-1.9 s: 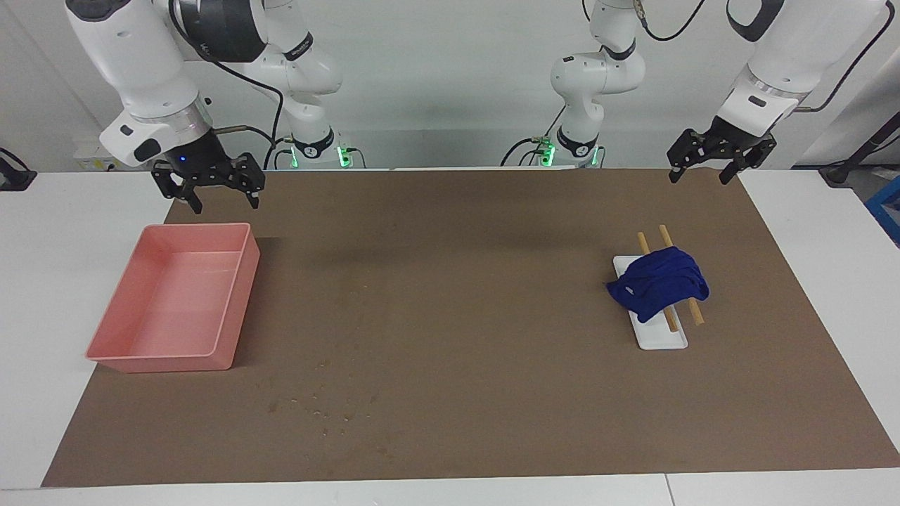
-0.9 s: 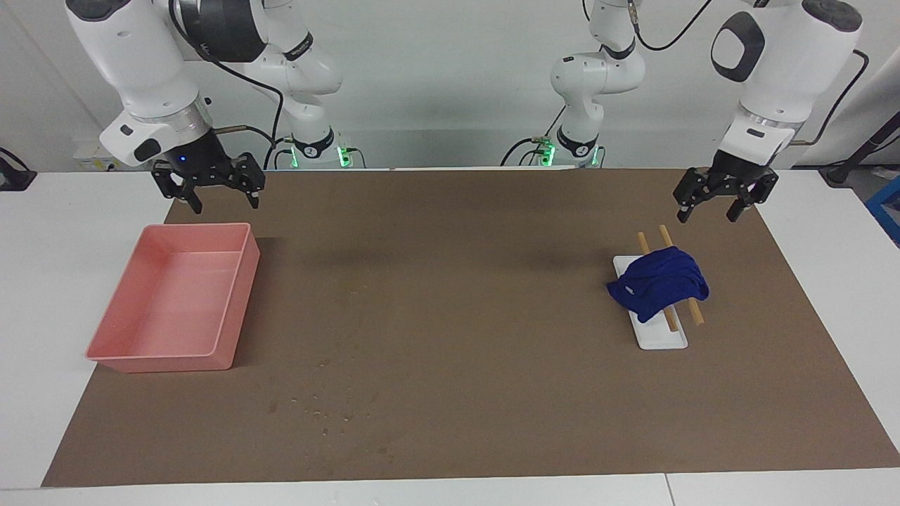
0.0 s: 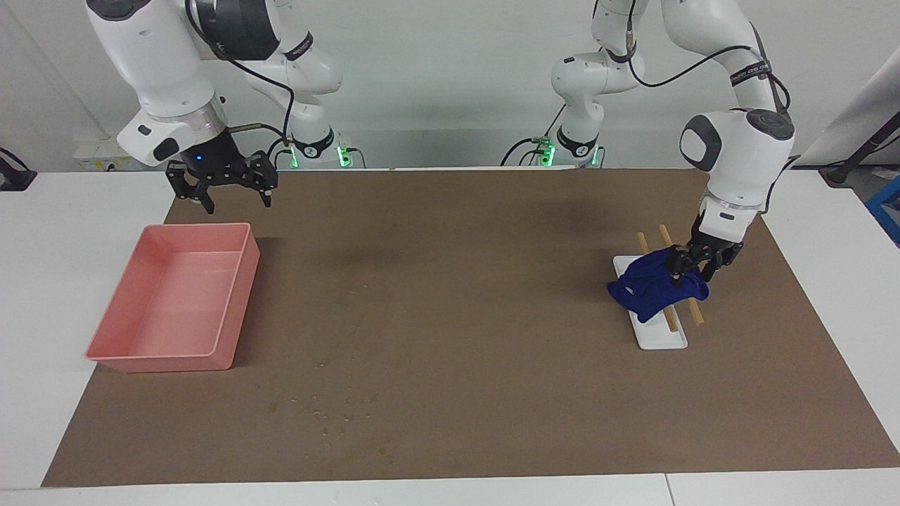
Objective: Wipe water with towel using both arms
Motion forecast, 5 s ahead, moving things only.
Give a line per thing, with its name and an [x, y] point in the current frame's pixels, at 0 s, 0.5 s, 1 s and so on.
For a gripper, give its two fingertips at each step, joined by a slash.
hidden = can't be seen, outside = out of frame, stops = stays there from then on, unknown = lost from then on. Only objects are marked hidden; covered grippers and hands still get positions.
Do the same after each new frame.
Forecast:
dark blue towel: [658, 282] [658, 282] [660, 282] [651, 258] [566, 251] [488, 243] [436, 235] [428, 235] [426, 236] [406, 241] [363, 256]
robot's left gripper: [676, 286]/[704, 280] [690, 281]/[694, 280] [685, 274]/[689, 273] [682, 250]/[684, 248] [578, 240]/[578, 237] [504, 230]/[503, 227] [451, 218]/[451, 215] [444, 212]/[443, 209] [442, 212]/[441, 209] [459, 222]/[466, 210] [566, 242]/[604, 233]
robot's right gripper: [216, 209]/[269, 203] [220, 211]/[272, 203] [258, 213]/[305, 203] [295, 213]/[337, 207] [346, 207]/[378, 208] [400, 210]/[410, 223] [427, 204]/[432, 221] [422, 208]/[427, 226] [426, 219]/[430, 223] [417, 220]/[423, 222] [350, 241]/[360, 238]

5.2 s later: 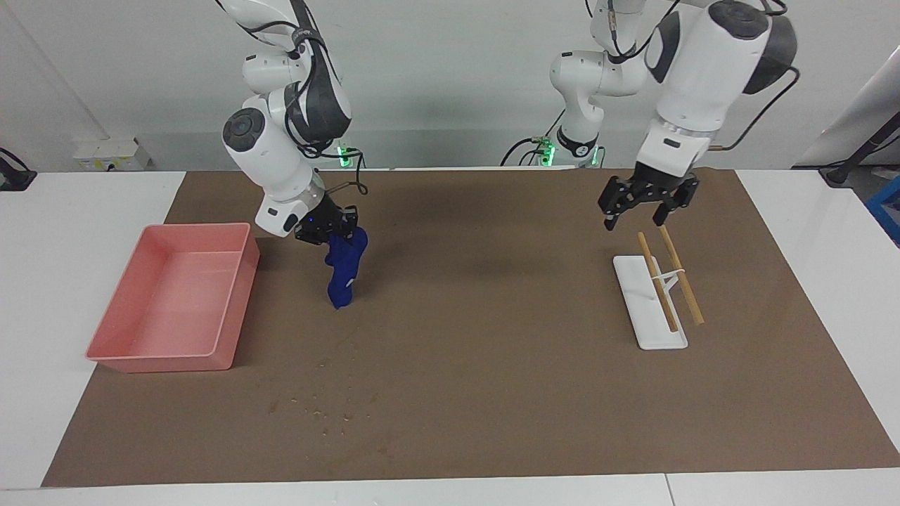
dark blue towel: [345, 263] [353, 273] [351, 277] [346, 289] [344, 304] [346, 326] [348, 337] [344, 315] [346, 283] [337, 263] [310, 249]
robot's left gripper: [614, 227]/[659, 222] [668, 209]/[715, 209] [666, 192]/[714, 194] [671, 183]/[720, 184] stops
robot's right gripper: [340, 247]/[350, 244] [352, 256]/[361, 253] [351, 263]/[360, 260] [344, 278]/[353, 274] [336, 296]/[346, 292] [343, 317]/[353, 313] [344, 333]/[354, 329] [332, 307]/[341, 303] [339, 265]/[349, 263] [337, 243]/[346, 241] [305, 229]/[316, 226]

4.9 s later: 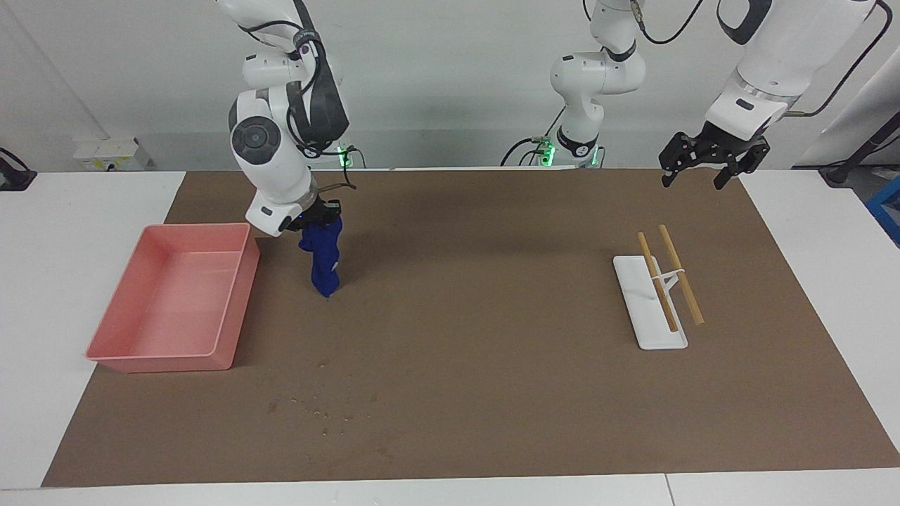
dark blue towel: [322, 252] [239, 233] [149, 239] [170, 270] [198, 292] stops
robot's right gripper: [313, 231]/[323, 229] [227, 212]/[239, 208] [133, 218]/[147, 214] [153, 251]/[166, 247] [139, 255]/[187, 237] [210, 224]/[262, 208] [224, 202]/[276, 188] [245, 195]/[297, 183] [242, 198]/[294, 187] [231, 205]/[283, 195] [230, 204]/[282, 194]

